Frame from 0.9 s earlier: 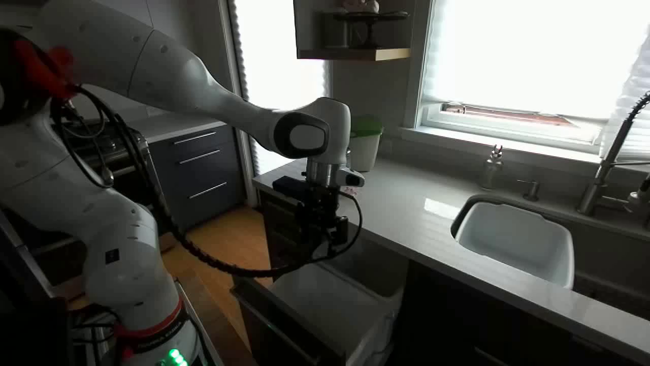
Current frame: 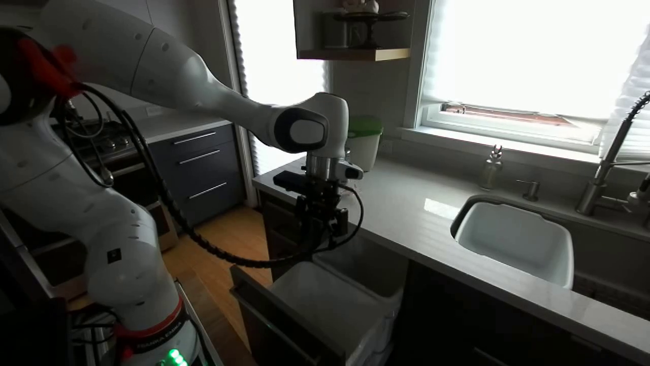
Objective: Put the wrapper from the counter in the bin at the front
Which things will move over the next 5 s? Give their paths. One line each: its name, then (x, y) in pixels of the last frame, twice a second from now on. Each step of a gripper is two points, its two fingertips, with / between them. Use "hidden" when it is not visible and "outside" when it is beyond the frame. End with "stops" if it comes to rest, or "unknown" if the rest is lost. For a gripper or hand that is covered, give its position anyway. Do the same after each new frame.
red and white wrapper: (350, 191) (350, 191) (350, 191) (350, 191) (350, 191) (350, 191) (350, 191) (350, 191) (346, 193) (337, 207) (326, 240)
gripper: (332, 250)/(306, 238) (317, 198)/(294, 189) (329, 182)/(314, 170) (345, 186)/(334, 174) (346, 187)/(337, 175) (345, 194)/(342, 181) (347, 195)/(347, 183) (350, 194)/(351, 191) (343, 195)/(343, 195) (339, 206)/(339, 206) (328, 241)/(328, 240)

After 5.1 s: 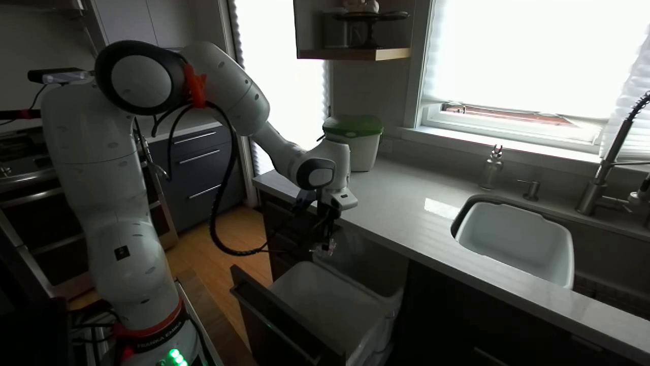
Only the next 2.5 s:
red and white wrapper: (324, 249) (324, 268) (326, 289) hidden hidden hidden
gripper: (326, 249)/(326, 249) (325, 271)/(325, 270) (326, 291)/(326, 289) (332, 297)/(334, 286) (341, 284)/(344, 267) (350, 251)/(347, 235)

